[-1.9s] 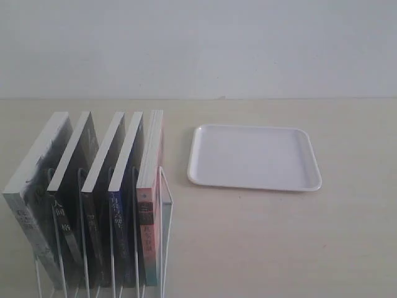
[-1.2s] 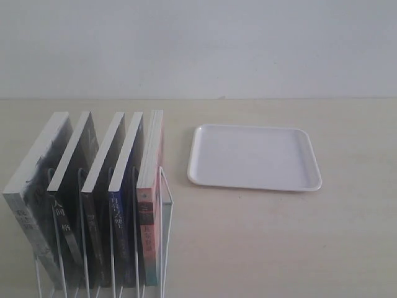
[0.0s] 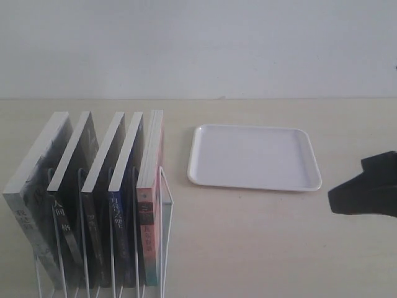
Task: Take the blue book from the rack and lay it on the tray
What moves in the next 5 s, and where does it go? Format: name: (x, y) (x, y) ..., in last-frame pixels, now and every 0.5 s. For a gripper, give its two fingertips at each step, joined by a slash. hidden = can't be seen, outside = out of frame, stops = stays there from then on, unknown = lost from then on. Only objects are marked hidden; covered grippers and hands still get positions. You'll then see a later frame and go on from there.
robot's right gripper: (329, 200)/(329, 200) (245, 188)/(245, 188) (179, 118)/(180, 118) (146, 120)/(183, 118) (120, 120)/(160, 115) (123, 142)/(161, 136) (131, 145)/(167, 138) (131, 137)/(166, 129) stops

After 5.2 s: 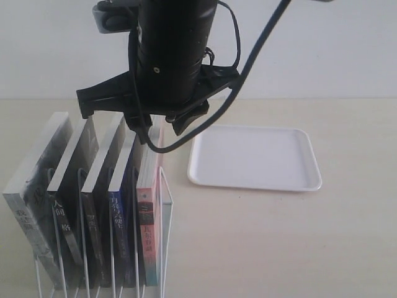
pink and teal book: (152, 194) (152, 194) (152, 194) (155, 193) (155, 176) (153, 191) (153, 195) (153, 198) (153, 202) stops
robot's right gripper: (132, 138)/(168, 130) (133, 138)/(169, 130) (126, 152)/(161, 146) (134, 145)/(151, 143) (135, 122)/(153, 122) (132, 139)/(150, 138) (114, 132)/(144, 131) (47, 113)/(81, 113) (43, 148)/(83, 145) (51, 157)/(80, 155) (60, 156)/(71, 155)

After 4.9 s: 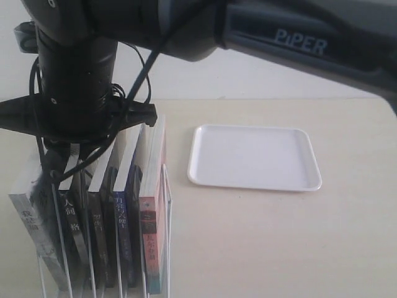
blue book: (131, 196) (131, 196) (131, 196) (131, 196) (131, 196) (131, 196) (131, 196) (132, 165) (135, 114) (137, 64) (170, 24)
black book with white lettering: (82, 193) (77, 167) (75, 171) (73, 182) (71, 193) (71, 196) stops
robot's right gripper: (60, 156)/(71, 155) (48, 117)/(62, 118) (30, 123)/(76, 124) (60, 103)/(95, 103) (91, 125)/(121, 121) (109, 140)/(137, 136) (107, 155)/(134, 151) (115, 154)/(126, 153) (109, 103)/(122, 103) outside outside

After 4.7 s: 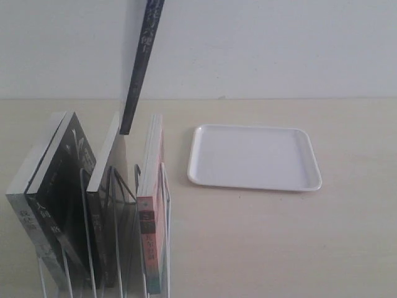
blue book: (138, 43) (191, 12) (255, 57) (306, 119) (292, 129) (287, 134) (270, 143) (253, 151) (246, 155) stops
robot's right gripper: outside outside outside (291, 71)/(300, 68) (271, 88)/(279, 85) (259, 93)/(267, 90) (237, 101)/(256, 97) (224, 91)/(243, 87) (263, 90)/(285, 85) (355, 130)/(355, 130) (392, 146)/(393, 146)

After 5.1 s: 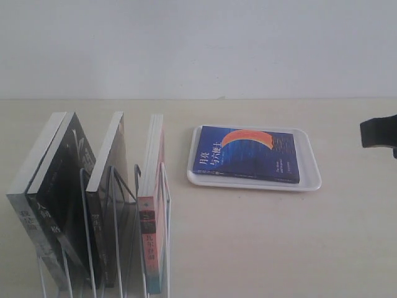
robot's right gripper: (393, 146)/(393, 146) (358, 158)/(358, 158) outside outside outside outside outside outside stops

